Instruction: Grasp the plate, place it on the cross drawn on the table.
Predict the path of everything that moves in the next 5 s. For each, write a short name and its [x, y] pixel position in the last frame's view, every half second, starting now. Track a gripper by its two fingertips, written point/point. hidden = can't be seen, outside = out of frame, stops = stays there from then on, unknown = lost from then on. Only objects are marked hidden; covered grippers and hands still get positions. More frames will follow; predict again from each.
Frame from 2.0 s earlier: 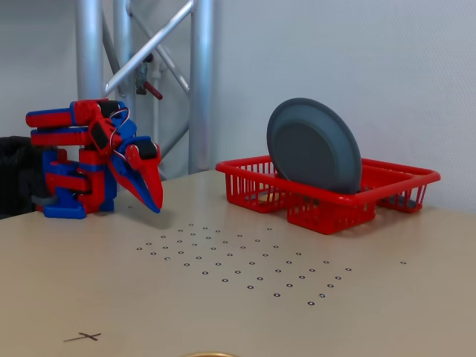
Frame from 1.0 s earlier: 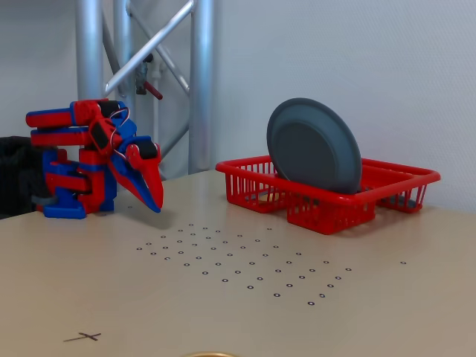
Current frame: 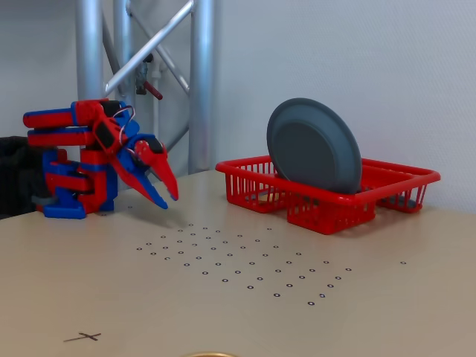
grey-blue plate: [315, 151] [315, 151] [315, 151] [315, 151] [315, 151] [314, 152] [312, 154] [316, 157] [310, 149] [289, 118] [271, 88]
gripper: [168, 209]/[175, 204] [195, 187]/[212, 177] [242, 93]/[253, 81] [243, 90]/[253, 81] [269, 122]/[279, 113] [277, 150]/[286, 141] [283, 160]/[289, 154] [282, 160]/[283, 159] [282, 148]/[282, 148] [269, 108]/[269, 108] [243, 77]/[243, 76]

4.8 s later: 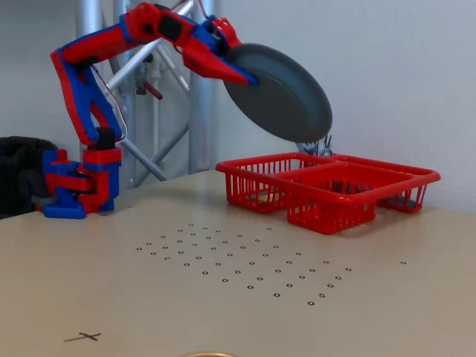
grey-blue plate: [277, 93] [262, 81] [178, 142] [116, 221] [92, 269] [99, 311] [114, 334] stops
gripper: [256, 85]/[256, 85] [223, 80]/[223, 80] [162, 138]/[162, 137] [57, 186]/[57, 186] [53, 241]/[53, 240] [37, 282]/[44, 279] [46, 259]/[60, 253] [183, 138]/[183, 138] [199, 141]/[199, 141] [173, 193]/[173, 193] [153, 214]/[153, 214]

